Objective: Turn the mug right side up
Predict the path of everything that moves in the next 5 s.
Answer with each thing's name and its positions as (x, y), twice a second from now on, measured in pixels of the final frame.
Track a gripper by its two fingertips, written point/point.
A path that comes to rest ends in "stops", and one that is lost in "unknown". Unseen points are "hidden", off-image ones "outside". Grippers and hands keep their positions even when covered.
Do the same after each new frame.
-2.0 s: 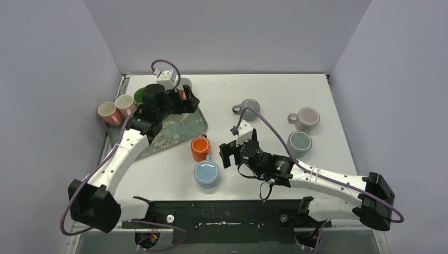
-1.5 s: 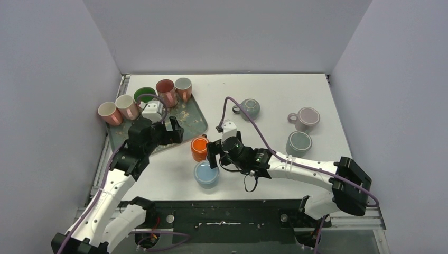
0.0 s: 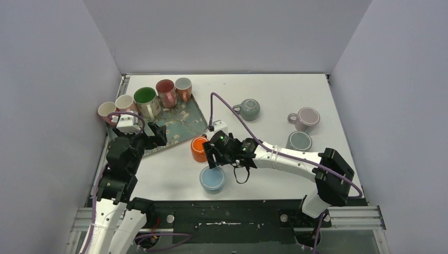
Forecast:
light blue mug: (212, 180) (212, 180) (221, 178) (226, 176) (226, 175) (228, 178) (232, 177) (236, 173) (239, 179) (242, 183) (235, 169)
robot's left gripper: (144, 127)/(165, 126) (144, 127)/(165, 126) (144, 128)/(165, 126) (145, 127)/(166, 127) (144, 127)/(166, 127) (144, 127)/(166, 127) (145, 127)/(166, 127) (144, 127)/(165, 127) (143, 127)/(165, 127) (142, 127)/(164, 126) (161, 128)/(178, 130)
robot's right gripper: (209, 162)/(222, 156) (217, 173)/(229, 167) (227, 173)/(239, 167) (226, 158)/(240, 154) (220, 156)/(234, 154) (220, 165)/(226, 164) (222, 164)/(225, 163) (225, 158)/(228, 157) (227, 167)/(230, 164) (233, 170)/(236, 169) (230, 159)/(233, 157)

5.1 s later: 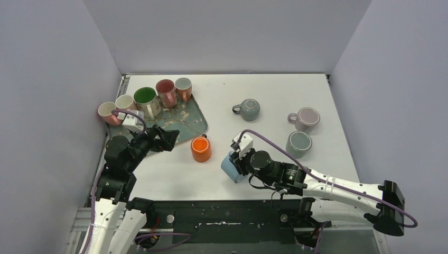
light blue mug: (234, 167) (230, 141) (222, 142) (218, 141) (221, 140) (223, 141) stops
robot's left gripper: (162, 128)/(179, 130) (189, 141)/(194, 139) (197, 149)/(197, 145) (201, 154)/(201, 151) (207, 152)/(207, 152) (209, 153)/(210, 152) (210, 153)/(211, 152) (210, 153)/(211, 152) (211, 153)/(212, 151) (214, 152)/(214, 151) (215, 150)/(215, 149)
robot's right gripper: (230, 158)/(233, 156) (222, 145)/(224, 143) (208, 155)/(208, 153) (206, 152)/(206, 151) (207, 150)/(207, 149) (211, 151)/(211, 149) (214, 153)/(214, 151) (215, 154)/(215, 152) (214, 153)/(214, 151) (215, 151)/(215, 149) (216, 158)/(220, 146)

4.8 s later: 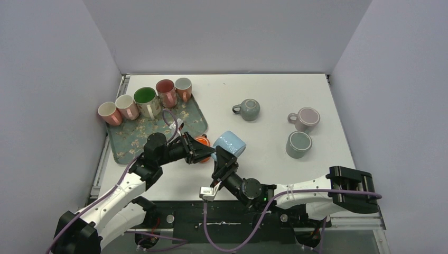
light blue mug: (229, 145) (218, 136) (193, 115) (185, 118) (178, 120) (174, 123) (174, 122) (176, 121) (185, 118) (189, 116) (190, 116)
robot's left gripper: (215, 152)/(215, 151) (212, 134)/(212, 133) (193, 112)/(194, 111) (185, 113)/(186, 113) (182, 116)/(183, 116) (174, 127)/(179, 126) (161, 129)/(170, 123) (164, 123)/(173, 117) (173, 115)/(181, 110) (181, 110)/(188, 105) (170, 98)/(183, 94)
robot's right gripper: (215, 154)/(216, 147) (222, 155)/(234, 140) (232, 152)/(251, 135) (232, 155)/(251, 137) (232, 156)/(250, 138) (231, 156)/(249, 138) (232, 156)/(250, 138) (231, 158)/(249, 140) (231, 159)/(248, 140) (229, 153)/(251, 136) (215, 152)/(235, 137)

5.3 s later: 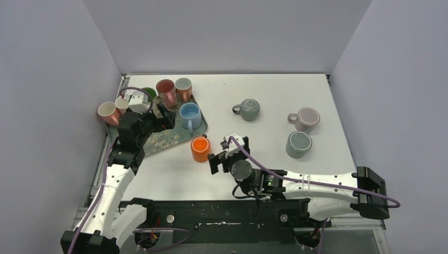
orange mug: (201, 149) (201, 149) (201, 149) (201, 149) (210, 154) (219, 158) (220, 158) (221, 160) (222, 162) stops
robot's left gripper: (157, 114)/(175, 112) (142, 126)/(164, 125) (136, 127)/(158, 125) (134, 128)/(156, 125) stops
robot's right gripper: (209, 153)/(230, 143) (211, 148)/(223, 146) (198, 152)/(215, 146) (188, 141)/(205, 131) (196, 145)/(206, 137) (208, 156)/(220, 146) (205, 144)/(213, 138) (207, 152)/(216, 145) (211, 152)/(211, 151) (211, 151)/(214, 149) (211, 155)/(218, 150)

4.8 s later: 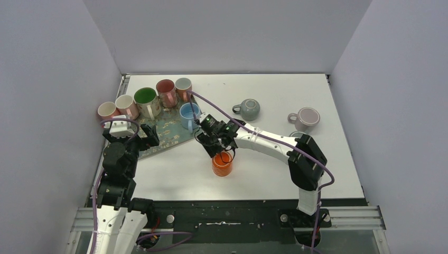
robot's left gripper: (132, 128)/(155, 125) (133, 128)/(155, 125) (133, 128)/(155, 126) (133, 128)/(155, 126) (137, 128)/(159, 126) (142, 128)/(163, 127) (163, 131)/(179, 131) (188, 140)/(203, 143) (208, 146)/(223, 147) (218, 152)/(231, 152) (231, 154)/(239, 155)
robot's right gripper: (211, 153)/(218, 148) (215, 157)/(217, 156) (209, 160)/(209, 160) (210, 160)/(217, 154) (228, 159)/(240, 152) (224, 163)/(234, 158) (213, 165)/(222, 160) (223, 155)/(239, 148) (238, 152)/(257, 146) (243, 151)/(263, 145) (251, 150)/(271, 145)

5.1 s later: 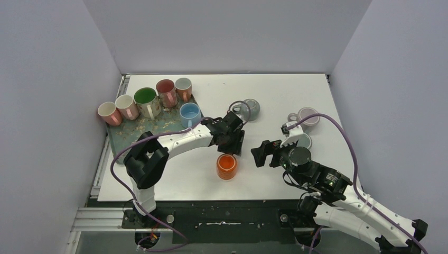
orange mug: (226, 166) (226, 169) (223, 172) (223, 166) (224, 153) (219, 146) (211, 141) (207, 138) (205, 140) (207, 141) (210, 142)
robot's left gripper: (232, 154)/(240, 155) (231, 154)/(241, 157) (232, 161)/(234, 162) (236, 156)/(237, 156) (234, 144)/(235, 145) (225, 139)/(226, 139) (214, 143)/(215, 145) (214, 146)/(215, 147) (214, 146)/(215, 147) (211, 144)/(212, 146) (201, 141)/(210, 152)
robot's right gripper: (252, 149)/(272, 145) (255, 149)/(275, 145) (254, 151)/(274, 147) (255, 152)/(275, 148) (254, 152)/(273, 149) (243, 149)/(252, 146) (227, 142)/(232, 143) (219, 140)/(223, 142) (207, 141)/(212, 144) (207, 141)/(208, 141) (211, 145)/(212, 145)

